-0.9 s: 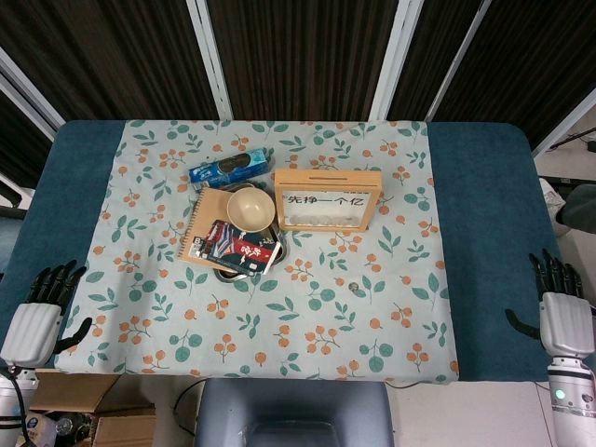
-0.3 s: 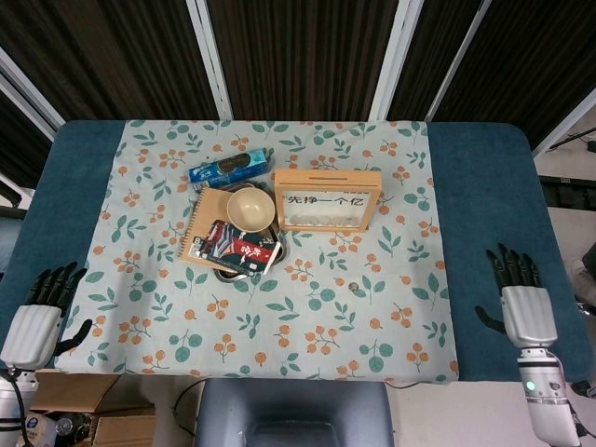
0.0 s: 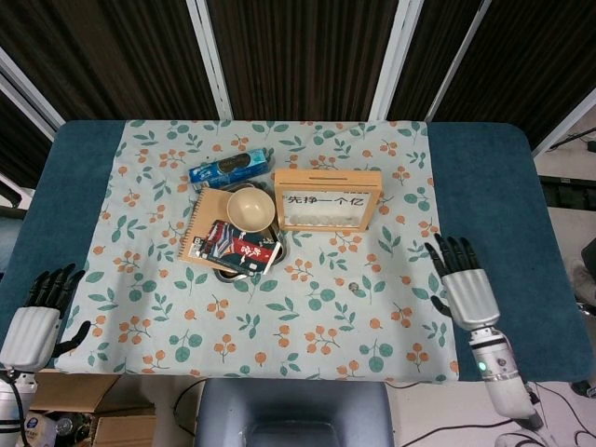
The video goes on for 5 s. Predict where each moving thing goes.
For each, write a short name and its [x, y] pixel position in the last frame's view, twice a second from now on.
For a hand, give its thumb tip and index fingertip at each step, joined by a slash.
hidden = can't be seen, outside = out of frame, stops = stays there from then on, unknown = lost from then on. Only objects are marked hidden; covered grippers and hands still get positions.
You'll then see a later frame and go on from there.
right robot hand: [432, 297]/[426, 243] [389, 302]/[376, 253] [366, 302]/[351, 255] [358, 298]/[351, 274] [357, 296]/[353, 281] [357, 295]/[354, 282] [356, 292]/[353, 282] [356, 291]/[353, 284] [355, 290]/[352, 283] [354, 291]/[349, 277] [353, 290]/[349, 277]

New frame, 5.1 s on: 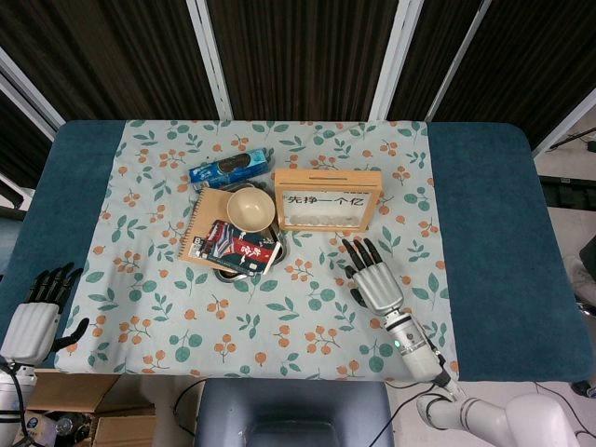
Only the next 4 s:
small silver coin: [353, 286] [354, 284] [354, 283] [358, 284] [370, 250] [365, 193] [347, 167] hidden hidden
right robot hand: [353, 290]/[349, 277] [354, 287]/[351, 277] [353, 284]/[352, 279] [357, 285]/[357, 281] [369, 252]/[370, 248] [364, 195]/[365, 190] [344, 170]/[345, 164] [334, 176]/[335, 170] [333, 178]/[333, 173]

